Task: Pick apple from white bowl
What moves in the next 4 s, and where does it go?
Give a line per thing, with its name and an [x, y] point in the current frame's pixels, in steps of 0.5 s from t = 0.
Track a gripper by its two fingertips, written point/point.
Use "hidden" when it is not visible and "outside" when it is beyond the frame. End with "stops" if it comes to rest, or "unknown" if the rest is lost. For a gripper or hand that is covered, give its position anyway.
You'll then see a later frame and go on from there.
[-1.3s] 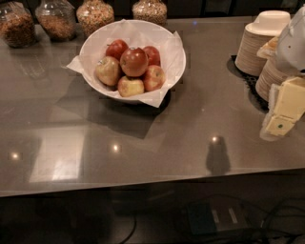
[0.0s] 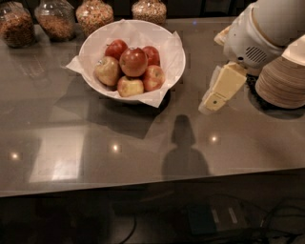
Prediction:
robot gripper with cream fingers: [203, 111]/[215, 40] [178, 93]/[198, 31] [156, 81]/[177, 30] [144, 81]/[165, 33] [132, 81]/[153, 36] [125, 84]/[145, 42] [122, 81]/[141, 47] [123, 78]/[139, 50] [122, 76]/[138, 49]

